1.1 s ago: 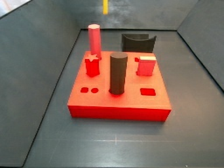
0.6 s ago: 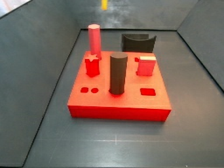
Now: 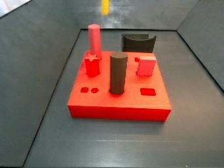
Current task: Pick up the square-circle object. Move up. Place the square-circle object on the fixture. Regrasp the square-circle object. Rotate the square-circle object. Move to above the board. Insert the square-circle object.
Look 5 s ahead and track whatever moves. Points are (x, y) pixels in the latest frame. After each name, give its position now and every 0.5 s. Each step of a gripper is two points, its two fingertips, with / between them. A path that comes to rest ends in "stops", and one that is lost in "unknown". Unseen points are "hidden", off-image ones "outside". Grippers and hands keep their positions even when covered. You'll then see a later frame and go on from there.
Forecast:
yellow two-pronged square-circle object: (105, 6) (105, 7) (105, 8) (103, 10) (100, 13) (97, 18) (95, 30) (93, 47) (90, 56) (87, 59) (88, 59)
gripper: outside outside outside outside outside outside (101, 20)/(101, 13) (97, 45)/(101, 37) (94, 55)/(97, 47) (91, 57)/(94, 48) (94, 57)/(97, 48)

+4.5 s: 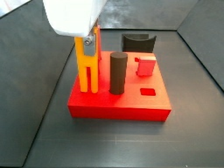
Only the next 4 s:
yellow two-pronged square-circle object: (87, 59) (88, 59) (88, 59) (90, 59) (89, 60) (89, 64) (92, 68) (93, 72) (92, 75)
red board with pegs: (119, 85) (120, 85) (121, 84) (121, 84) (121, 84) (120, 84) (122, 83) stops
gripper: (91, 57)/(94, 48) (94, 57)/(97, 48) (91, 57)/(94, 48) (94, 57)/(97, 48) (93, 59)/(96, 49) (92, 64)/(95, 54) (96, 68)/(98, 58) (97, 73)/(99, 64) (96, 76)/(98, 66)

